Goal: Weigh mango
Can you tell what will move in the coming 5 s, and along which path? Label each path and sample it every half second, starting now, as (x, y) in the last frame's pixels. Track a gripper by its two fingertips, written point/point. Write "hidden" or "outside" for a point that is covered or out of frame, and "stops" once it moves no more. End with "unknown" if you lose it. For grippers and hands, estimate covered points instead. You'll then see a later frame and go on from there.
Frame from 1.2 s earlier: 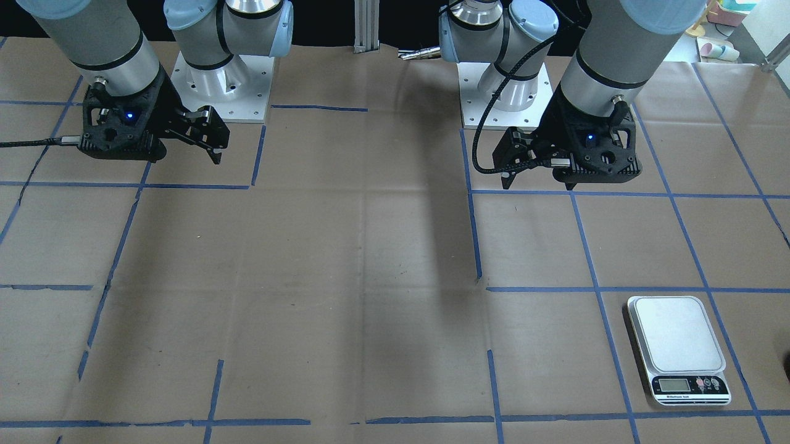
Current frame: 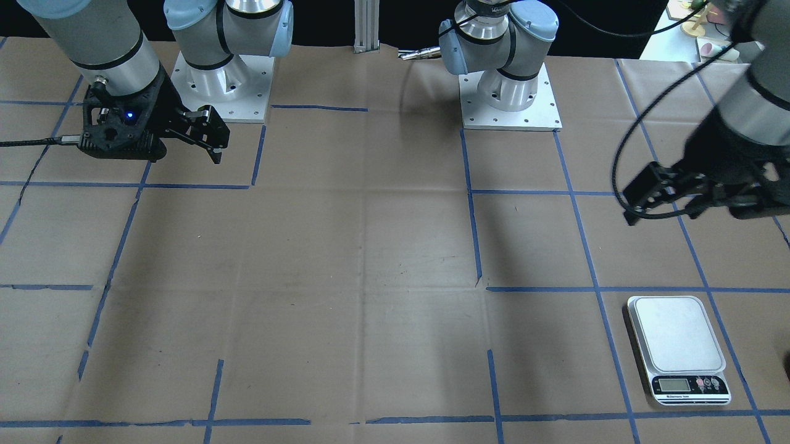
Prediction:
robot's left gripper: (677, 216)/(621, 221) outside/(785, 277) outside outside outside outside/(786, 368) outside/(784, 369) outside (786, 314)/(757, 314) (714, 316)/(684, 317) (707, 319)/(677, 321)

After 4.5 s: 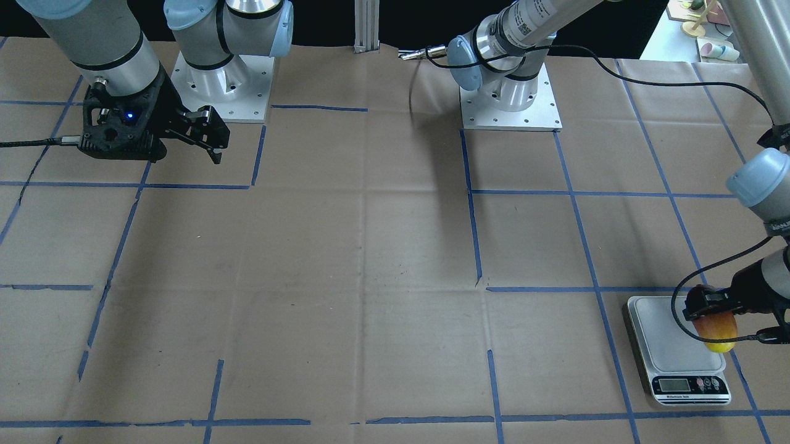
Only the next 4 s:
red-yellow mango: (715, 322) (709, 325) (703, 328) stops
robot's left gripper: (714, 316)/(684, 317) (707, 319)/(677, 321) (706, 324)/(676, 327) (726, 332)/(681, 336) (753, 283)/(703, 289) (680, 221)/(627, 233) (599, 202)/(543, 212) (562, 196)/(505, 201) (562, 193)/(504, 195)

